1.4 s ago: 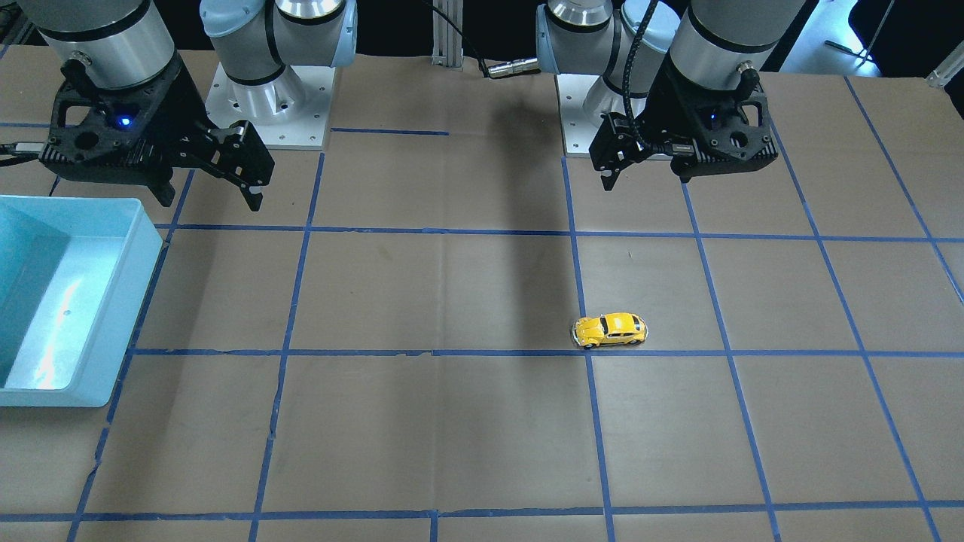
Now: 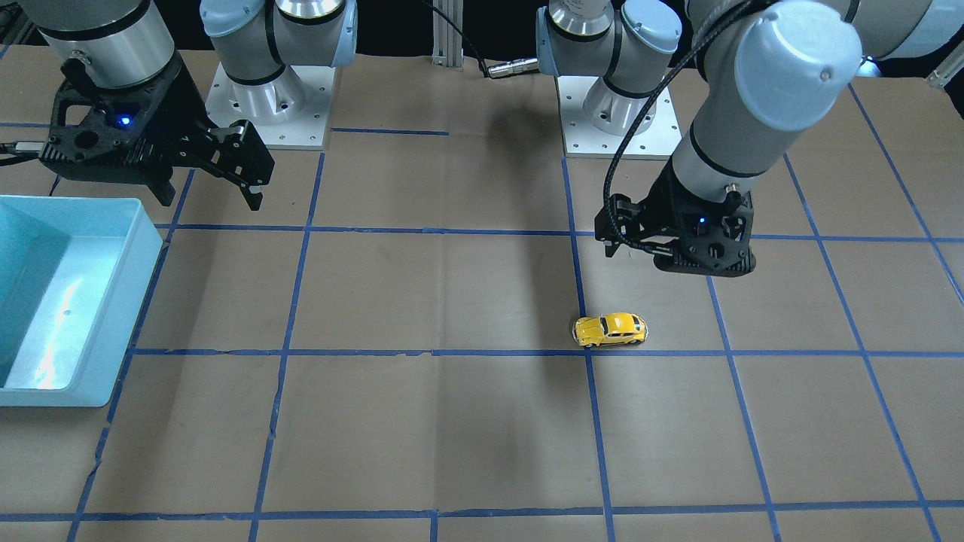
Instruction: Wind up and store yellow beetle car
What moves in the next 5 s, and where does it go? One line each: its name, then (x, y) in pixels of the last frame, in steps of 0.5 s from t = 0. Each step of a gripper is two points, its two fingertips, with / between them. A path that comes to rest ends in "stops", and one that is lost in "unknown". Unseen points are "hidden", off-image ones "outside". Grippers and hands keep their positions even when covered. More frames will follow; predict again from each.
yellow beetle toy car: (610, 330) (610, 330) (610, 330) (610, 330) (610, 330) (604, 329) (588, 327) (573, 326) (573, 326) (579, 326) (584, 328)
robot's left gripper: (678, 255)/(610, 249) (657, 318)/(598, 294) (632, 340)/(589, 302) (627, 350)/(601, 304) (621, 350)/(604, 304) (622, 346)/(611, 311) (613, 342)/(607, 318) (578, 337)/(574, 313) (577, 338)/(574, 314) (584, 340)/(581, 316) (591, 341)/(587, 317)

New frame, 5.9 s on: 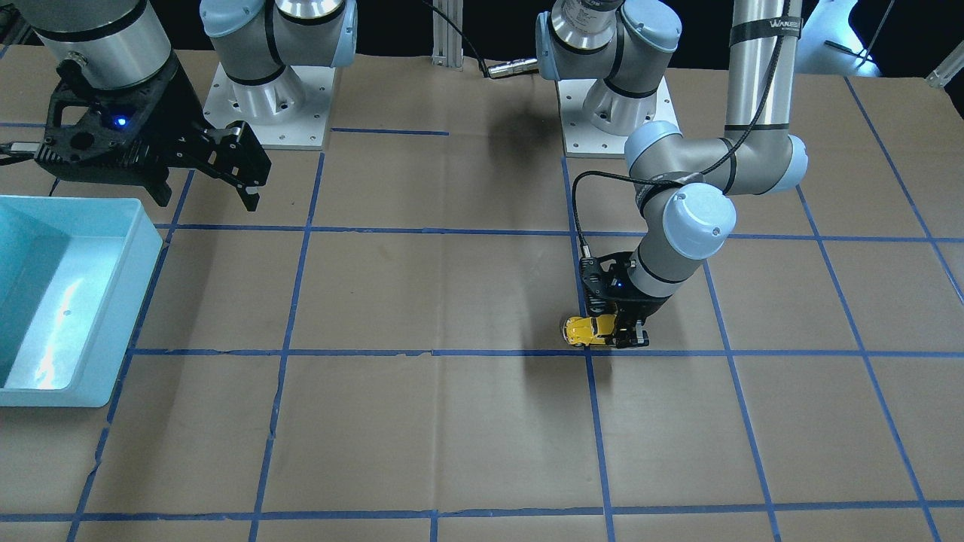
yellow beetle toy car: (601, 330) (612, 331) (624, 332) (635, 333) (647, 333) (659, 333) (641, 334) (616, 336) (546, 343) (404, 353) (288, 361)
robot's left gripper: (608, 341)/(603, 318) (619, 343)/(613, 319) (630, 343)/(624, 319) (644, 343)/(637, 320) (658, 344)/(650, 321) (666, 344)/(659, 321) (678, 344)/(669, 321) (686, 352)/(670, 308) (690, 354)/(672, 307) (715, 365)/(682, 318) (707, 358)/(659, 311)

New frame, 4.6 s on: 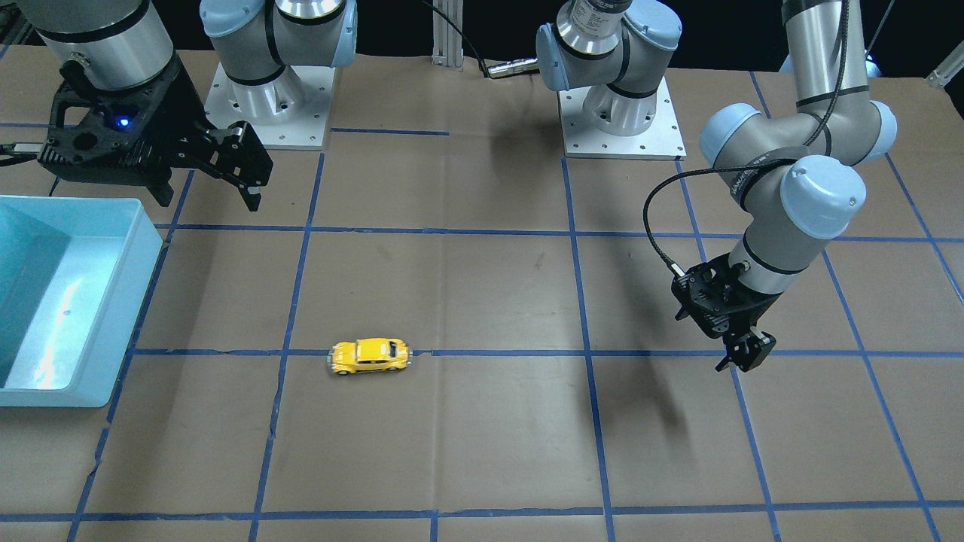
yellow beetle toy car: (369, 355) (264, 362) (159, 369) stops
robot's left gripper: (717, 366)/(680, 320) (705, 351)/(653, 304) (713, 280)/(643, 249) (719, 167)/(643, 166) (711, 151)/(636, 154) (721, 150)/(644, 152) (717, 140)/(640, 140) stops
robot's right gripper: (253, 203)/(173, 199) (252, 204)/(172, 199) (252, 203)/(172, 199) (240, 206)/(160, 204) (190, 217)/(109, 220) (187, 238)/(112, 256) (178, 271)/(114, 301) (172, 280)/(119, 322) (167, 311)/(127, 360) (156, 339)/(128, 388) (170, 350)/(149, 395)

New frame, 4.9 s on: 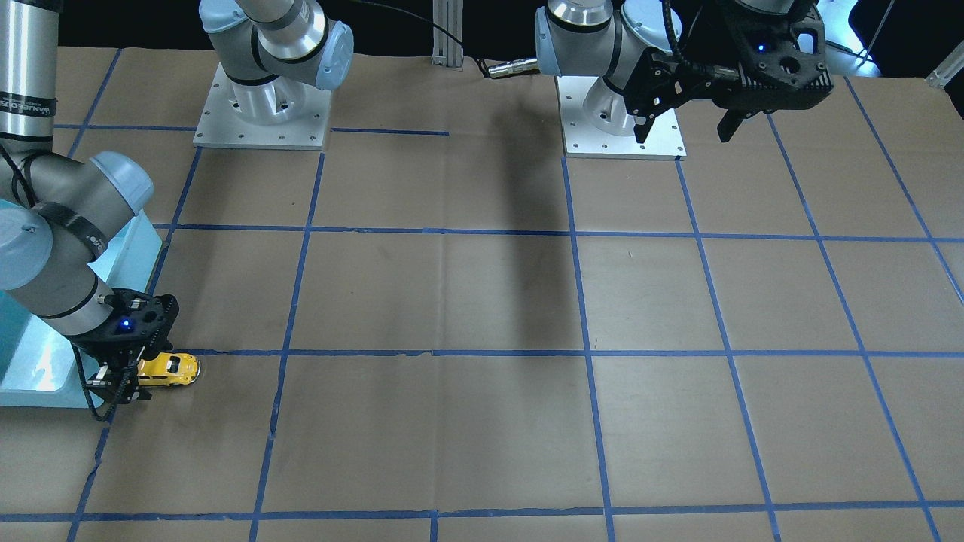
yellow beetle toy car: (157, 369) (161, 371) (120, 352) (71, 328) (23, 305) (26, 298) (30, 292) (38, 289) (49, 294) (60, 298) (60, 298)
robot's right gripper: (168, 348)/(146, 395) (169, 360)/(157, 387) (162, 347)/(146, 376) (98, 328)/(76, 362) (34, 293)/(4, 323) (22, 281)/outside (38, 292)/(5, 295) (59, 297)/(32, 294) (69, 298)/(29, 292) (22, 285)/outside outside

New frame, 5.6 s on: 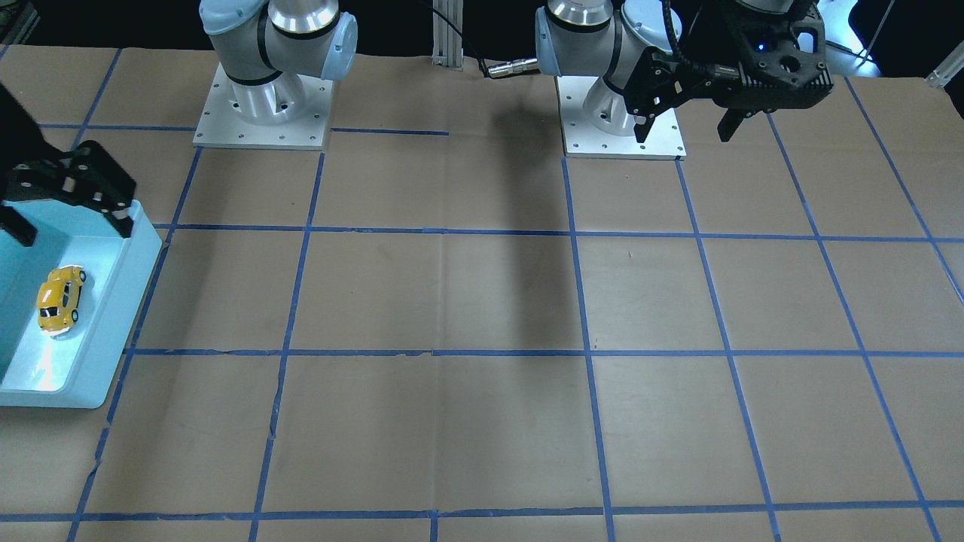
robot's left gripper: (718, 137)/(641, 137) (718, 137)/(641, 137) (718, 137)/(642, 138) (739, 149)/(660, 153) (722, 152)/(646, 154) stops
robot's right gripper: (128, 231)/(38, 239) (268, 219)/(185, 226) (304, 215)/(222, 223) (299, 221)/(217, 228) (297, 223)/(215, 229) (295, 223)/(213, 229) (293, 223)/(210, 229) (290, 223)/(207, 228) stops

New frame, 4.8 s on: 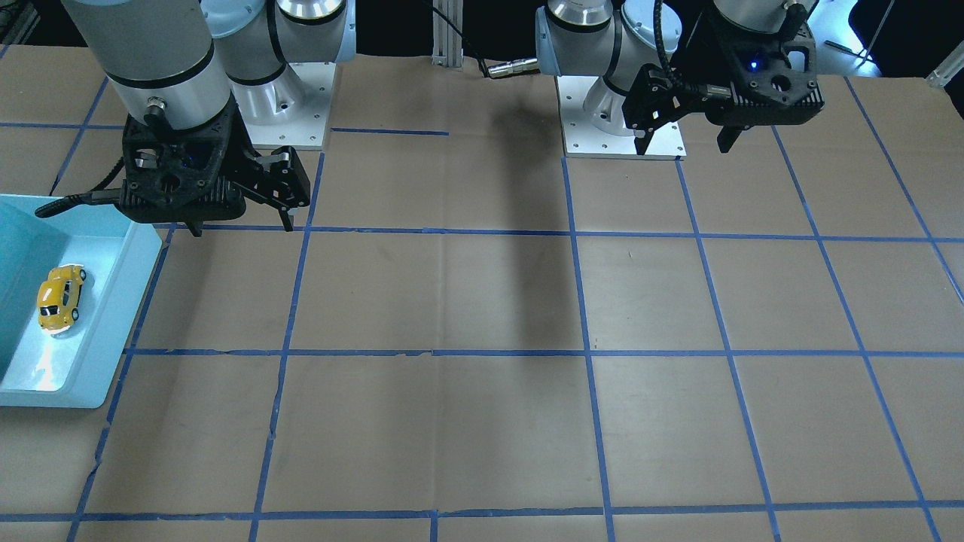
robot's right gripper: (287, 223)/(204, 228) (275, 219)/(190, 222) (271, 191)/(187, 192) (268, 186)/(184, 187) (269, 187)/(186, 188) (269, 188)/(185, 188) (268, 187)/(185, 187) (267, 186)/(184, 186) (255, 187)/(171, 187) stops

